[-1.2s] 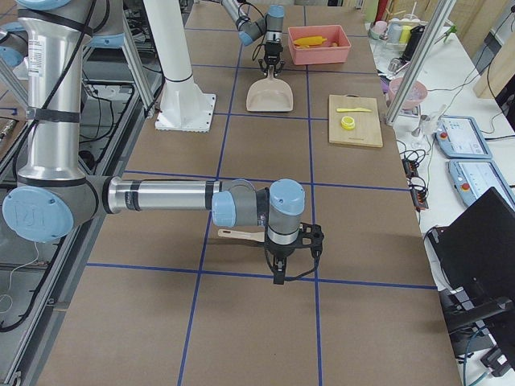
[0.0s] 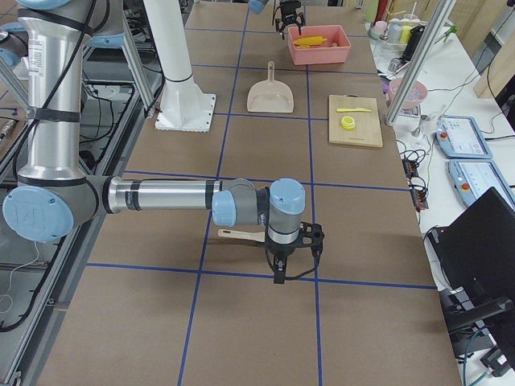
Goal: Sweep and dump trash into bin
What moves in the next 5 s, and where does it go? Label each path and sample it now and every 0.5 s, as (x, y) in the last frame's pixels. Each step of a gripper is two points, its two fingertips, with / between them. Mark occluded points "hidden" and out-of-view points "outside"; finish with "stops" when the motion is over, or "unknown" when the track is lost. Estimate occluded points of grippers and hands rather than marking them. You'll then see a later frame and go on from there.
robot's left gripper: (297, 42)/(282, 46) (304, 4)/(293, 12) outside outside outside outside outside/(273, 3) (277, 2)/(275, 8) stops

